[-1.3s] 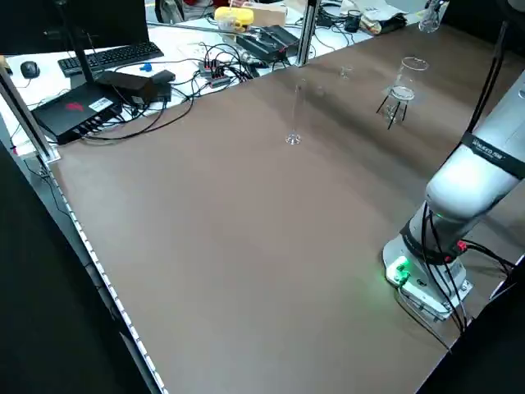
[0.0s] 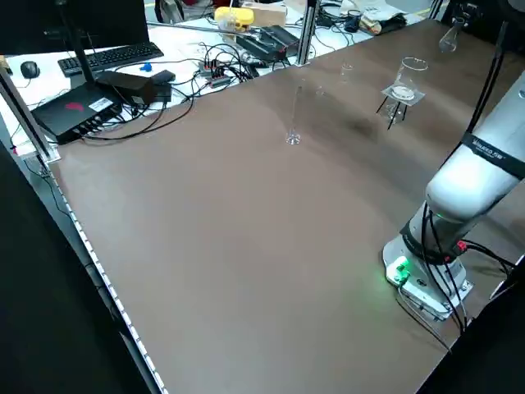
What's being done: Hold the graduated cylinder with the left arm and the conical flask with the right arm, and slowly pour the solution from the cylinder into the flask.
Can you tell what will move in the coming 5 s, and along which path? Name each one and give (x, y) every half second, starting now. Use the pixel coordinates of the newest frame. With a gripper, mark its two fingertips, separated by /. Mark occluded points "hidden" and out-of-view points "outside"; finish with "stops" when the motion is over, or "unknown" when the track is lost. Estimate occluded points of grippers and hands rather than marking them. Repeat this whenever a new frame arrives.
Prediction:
clear glass conical flask: (450, 37) (453, 49) (456, 60) (457, 65) stops
robot's left gripper: outside/(312, 5) outside/(313, 6) outside/(311, 7) outside/(308, 7) outside/(304, 5) stops
robot's right gripper: (452, 28)/(459, 31) (458, 42)/(466, 44) (458, 51)/(465, 53) (456, 53)/(466, 56) (456, 47)/(474, 53) (466, 37)/(484, 39) (466, 17)/(485, 15) (459, 8)/(475, 4) outside outside outside

